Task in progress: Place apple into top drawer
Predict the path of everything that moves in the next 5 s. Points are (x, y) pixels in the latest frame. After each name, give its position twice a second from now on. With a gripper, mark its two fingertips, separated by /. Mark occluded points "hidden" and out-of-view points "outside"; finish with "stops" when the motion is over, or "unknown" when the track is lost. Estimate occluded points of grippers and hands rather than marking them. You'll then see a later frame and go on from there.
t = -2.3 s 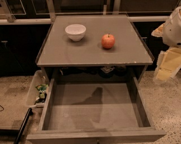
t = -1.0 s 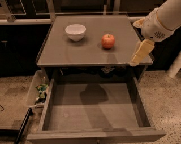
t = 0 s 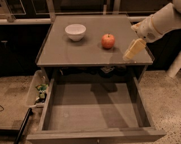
robot gripper: (124, 59)/(131, 27) (122, 56)/(130, 29) (118, 54)/(126, 29) (113, 54)/(120, 29) (107, 54)/(114, 29) (105, 53)/(111, 29) (103, 51)/(108, 32) (103, 48)/(107, 34) stops

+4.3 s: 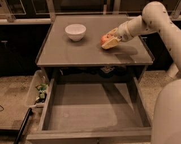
red apple: (107, 41) (108, 42) (112, 43) (118, 45) (121, 48) (122, 53) (125, 68) (126, 84) (122, 90) (118, 94) (113, 98)
robot gripper: (102, 47)/(106, 35) (103, 47)/(107, 35) (107, 49)/(111, 36) (113, 52)/(116, 37) (116, 55)/(119, 40) (117, 61)/(120, 45) (120, 77)/(122, 59) (121, 93)/(122, 74) (117, 99)/(118, 81) (113, 103)/(114, 86) (109, 106)/(110, 90)

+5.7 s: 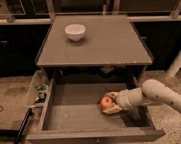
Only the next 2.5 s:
robot gripper: (103, 111)/(105, 95) (103, 112)/(105, 96) (104, 113)/(105, 96) (105, 117)/(106, 92) (108, 121)/(108, 86) (109, 120)/(108, 84)

